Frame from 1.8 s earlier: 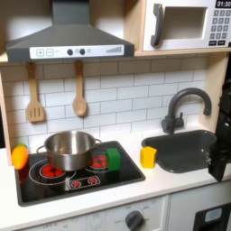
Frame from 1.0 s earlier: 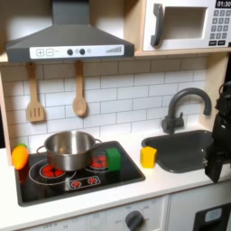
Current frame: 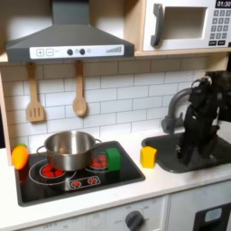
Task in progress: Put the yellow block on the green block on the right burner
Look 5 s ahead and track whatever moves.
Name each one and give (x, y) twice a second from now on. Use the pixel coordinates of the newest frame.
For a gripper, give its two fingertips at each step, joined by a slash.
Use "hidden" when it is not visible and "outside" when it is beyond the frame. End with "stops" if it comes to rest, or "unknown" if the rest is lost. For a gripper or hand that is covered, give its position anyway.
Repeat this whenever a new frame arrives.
gripper: (183, 163)/(199, 156) (169, 157)/(185, 150) (158, 152)/(173, 145) (150, 146)/(166, 140) (142, 137)/(158, 132) (137, 137)/(153, 133) (134, 142)/(150, 138) (135, 143)/(152, 138) (135, 141)/(152, 136) (135, 141)/(152, 136) (137, 145)/(154, 141)

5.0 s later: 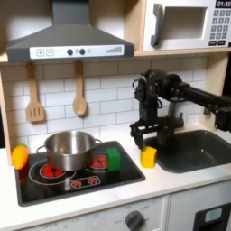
yellow block: (148, 157) (148, 157) (148, 157) (148, 157) (147, 157) (145, 157) (142, 149) (138, 138) (130, 134) (121, 134) (118, 137)
gripper: (137, 145)/(154, 141) (140, 151)/(157, 148) (135, 153)/(153, 150) (136, 158)/(153, 155) (137, 162)/(151, 159) (135, 162)/(148, 159) (134, 150)/(147, 147) (130, 139)/(142, 136) (122, 136)/(134, 133) (111, 137)/(124, 133) (109, 139)/(122, 134)

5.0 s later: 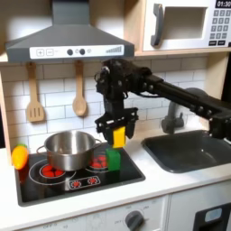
yellow block: (118, 137) (117, 145) (117, 143) (115, 141) (113, 141) (114, 143) (113, 144) stops
gripper: (109, 139)/(122, 134) (108, 150)/(122, 145) (109, 149)/(123, 146) (107, 144)/(121, 140) (103, 144)/(116, 140) (105, 145)/(118, 142) (104, 146)/(117, 143) (102, 147)/(115, 144) (104, 148)/(117, 144) (104, 148)/(117, 145) (101, 151)/(119, 147)

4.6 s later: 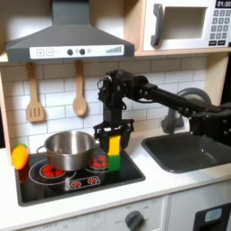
gripper: (103, 149)/(117, 145) (101, 151)/(118, 147) (101, 149)/(118, 143) (99, 140)/(116, 134) (100, 134)/(118, 128) (110, 133)/(128, 127) (124, 143)/(143, 137) (135, 156)/(154, 153) (139, 162)/(159, 158) stops

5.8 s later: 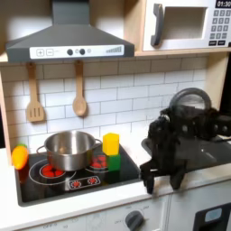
gripper: (148, 187)/(168, 183) (142, 184)/(162, 180) (132, 165)/(151, 161) (127, 150)/(146, 145) (126, 137)/(134, 135) (124, 129)/(124, 129) (115, 118)/(115, 118) (111, 111)/(111, 111) (113, 106)/(113, 106) (113, 97)/(113, 97) (102, 86)/(102, 86)

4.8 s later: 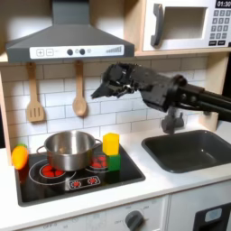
gripper: (107, 90)/(107, 90) (98, 80)/(98, 80) (99, 73)/(99, 73) (99, 67)/(99, 67) (88, 60)/(88, 60) (84, 60)/(84, 60) (86, 56)/(86, 56) (87, 49)/(87, 49) (83, 43)/(83, 43) (83, 44)/(83, 44) (87, 55)/(87, 55)

